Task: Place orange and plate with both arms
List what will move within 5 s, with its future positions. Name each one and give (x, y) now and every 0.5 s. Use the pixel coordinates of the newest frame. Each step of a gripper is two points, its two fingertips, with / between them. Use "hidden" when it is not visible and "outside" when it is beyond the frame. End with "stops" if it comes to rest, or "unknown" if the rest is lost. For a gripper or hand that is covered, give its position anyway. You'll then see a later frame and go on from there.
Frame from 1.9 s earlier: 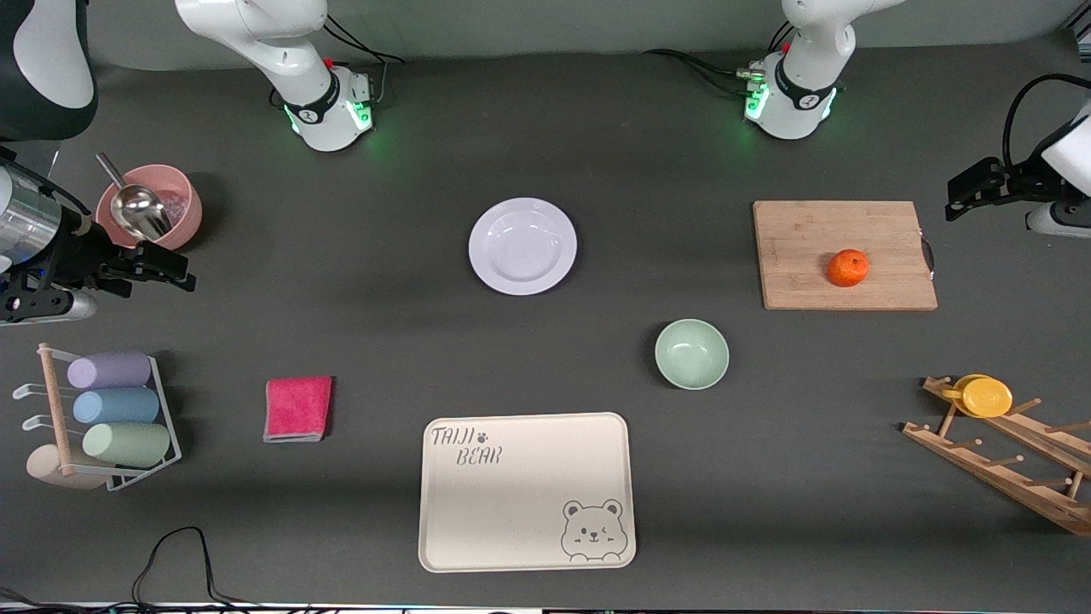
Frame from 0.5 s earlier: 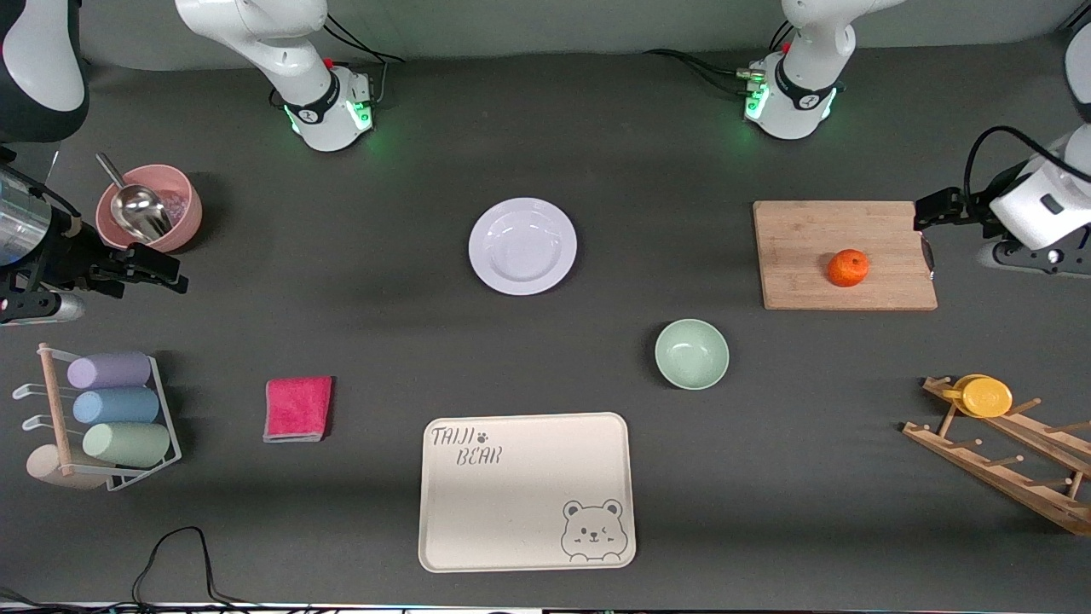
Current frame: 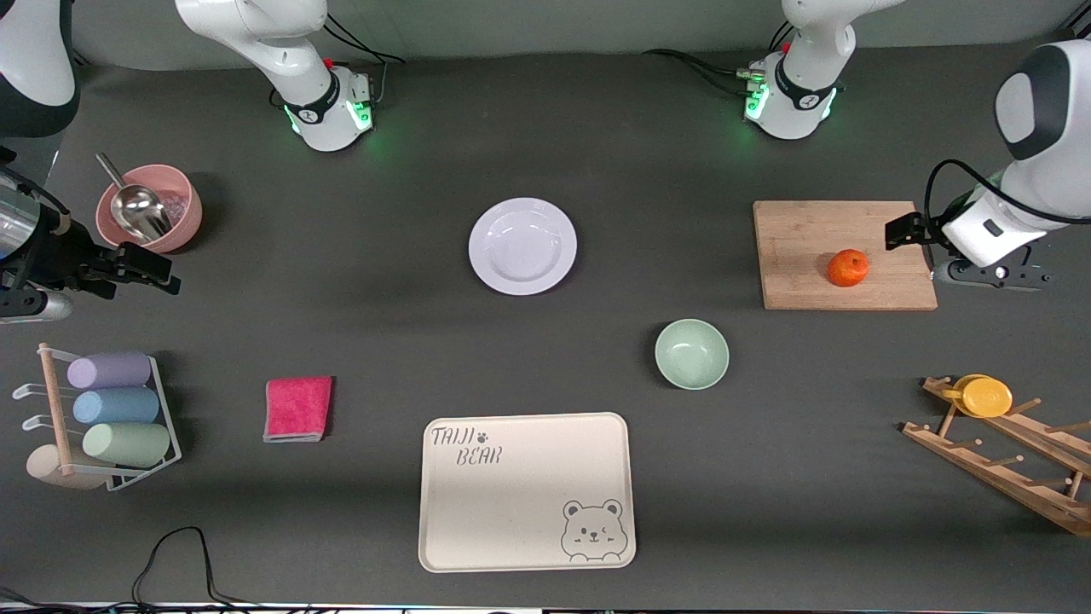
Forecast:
orange: (847, 268) (847, 268) (847, 268) (847, 268) (847, 268) (846, 268) (845, 268) (844, 268) (837, 246) (829, 220) (764, 206)
robot's left gripper: (890, 245)/(949, 250) (872, 248)/(926, 250) (856, 256)/(907, 256) (848, 259)/(896, 257) (835, 268)/(879, 264) (826, 271)/(869, 266) (827, 272)/(858, 268) (827, 271)/(858, 268) (837, 258)/(872, 256) (825, 218)/(863, 217) (741, 195)/(780, 191)
robot's right gripper: (116, 293)/(176, 289) (96, 298)/(156, 295) (119, 289)/(175, 286) (165, 279)/(197, 272) (206, 280)/(225, 271) (226, 275)/(238, 266) (254, 298)/(265, 291) (309, 308)/(321, 301) (340, 294)/(345, 297) (375, 297)/(377, 294) (390, 306)/(391, 304)

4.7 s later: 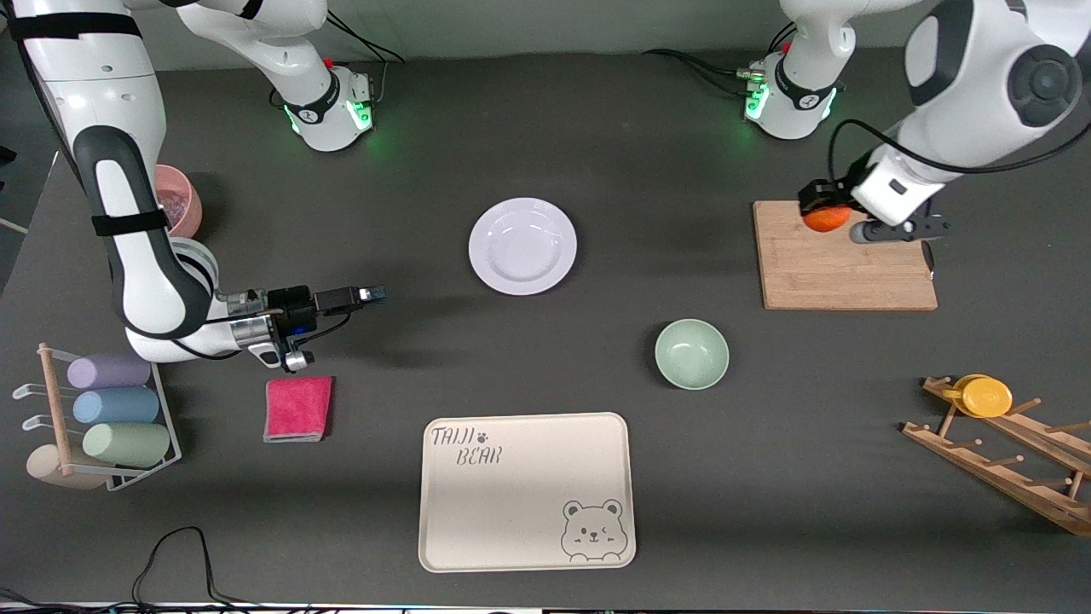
orange: (827, 211) (734, 203) (642, 194) (587, 204) (546, 214) (530, 227) (525, 237) stops
robot's left gripper: (804, 211)/(843, 208) (710, 189)/(750, 183) (618, 190)/(655, 180) (564, 208)/(598, 194) (524, 218)/(555, 201) (509, 233)/(536, 216) (508, 249)/(533, 231) (509, 249)/(533, 231) (508, 252)/(531, 235) stops
robot's right gripper: (384, 296)/(386, 291) (398, 310)/(399, 306) (426, 296)/(421, 293) (435, 274)/(434, 263) (446, 270)/(448, 258) (449, 272)/(451, 261) (451, 274)/(454, 263) stops

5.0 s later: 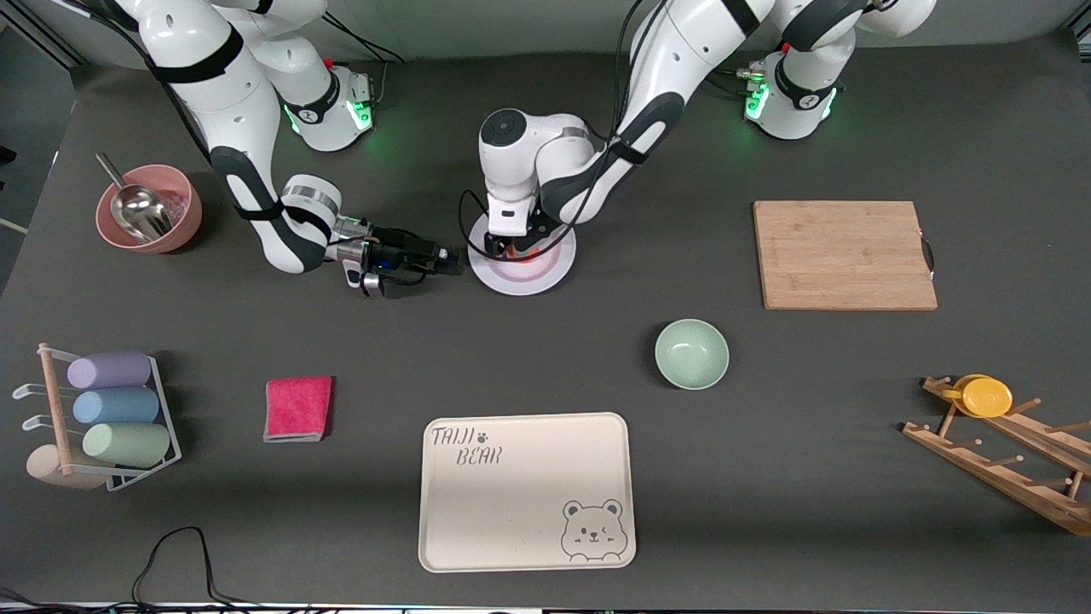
orange: (523, 244) (522, 247) (520, 250) (520, 251) (520, 251) (520, 251) (521, 252) (523, 264) (514, 310) (483, 389) (489, 426)
pale lavender plate: (522, 246) (522, 246) (522, 246) (522, 246) (522, 246) (524, 246) (526, 246) (528, 255) (521, 301) (491, 377) (499, 414)
robot's left gripper: (502, 255)/(535, 232) (502, 255)/(534, 231) (498, 268)/(531, 244) (512, 274)/(549, 251) (515, 275)/(553, 252) (549, 279)/(594, 258) (603, 278)/(657, 263) (649, 253)/(708, 241) (726, 242)/(790, 235) (816, 248)/(884, 249) (869, 230)/(939, 237)
robot's right gripper: (458, 270)/(460, 260) (458, 270)/(460, 260) (458, 270)/(460, 260) (458, 270)/(460, 260) (479, 259)/(482, 249) (486, 256)/(489, 247) (488, 253)/(489, 252) (490, 256)/(490, 255) (488, 301)/(487, 300) (447, 378)/(446, 378) (438, 462)/(437, 462)

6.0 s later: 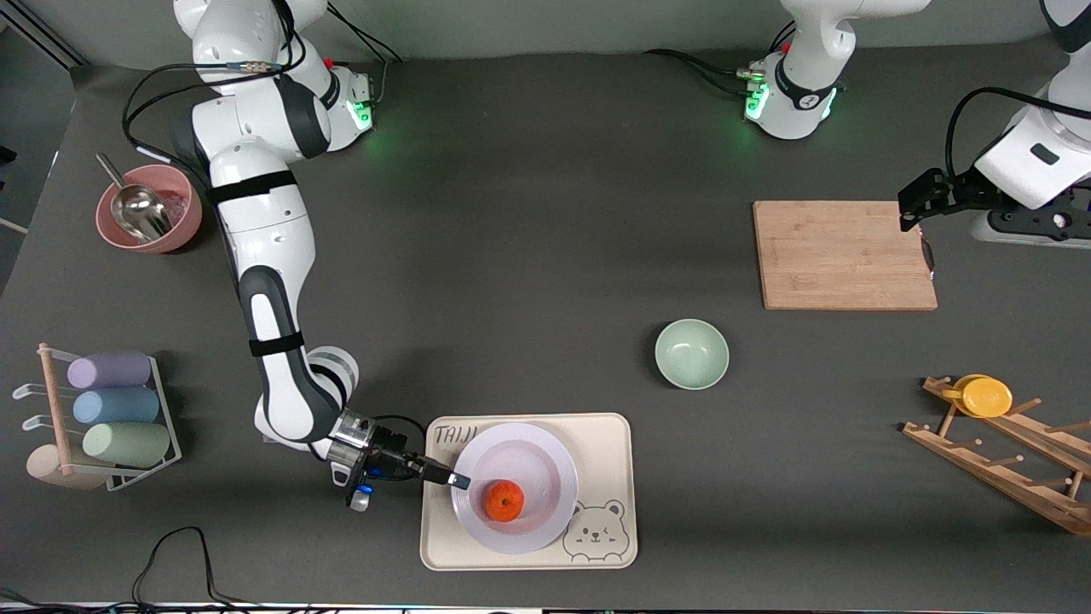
robot's right gripper: (468, 484)/(469, 485) (461, 484)/(466, 489) (428, 492)/(438, 496) (383, 478)/(408, 479) (301, 429)/(342, 425) (235, 367)/(285, 359) (170, 322)/(226, 308) (140, 300)/(197, 287) (143, 283)/(204, 270) (168, 274)/(227, 264) (165, 259)/(221, 255)

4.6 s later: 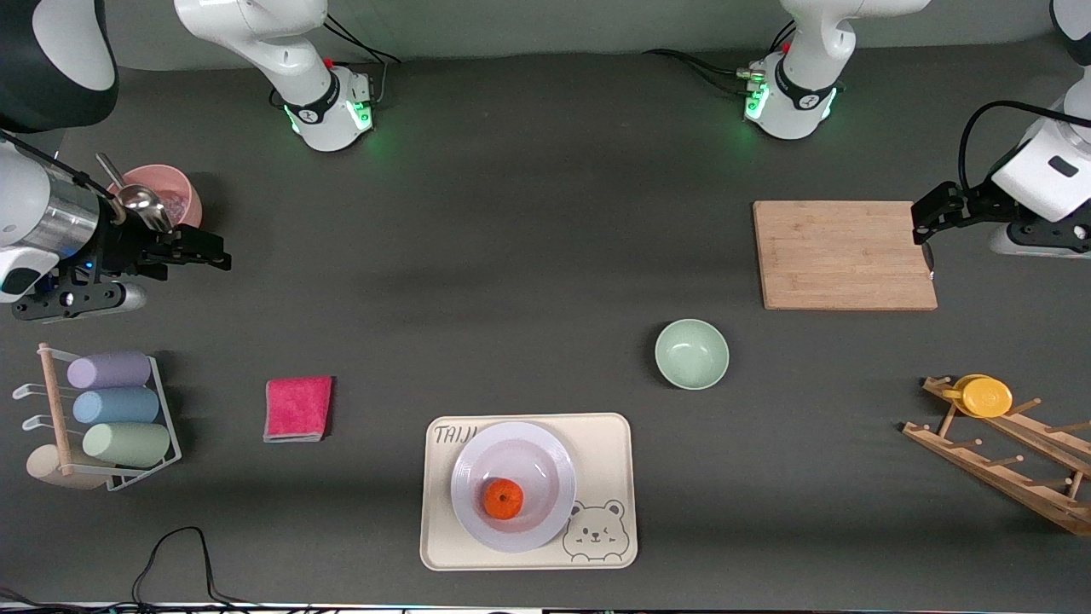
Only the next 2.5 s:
robot's right gripper: (168, 274)/(227, 265) (162, 254)/(219, 250) (140, 254)/(200, 248) (144, 266)/(207, 257) (140, 268)/(202, 259) (103, 271)/(167, 261)

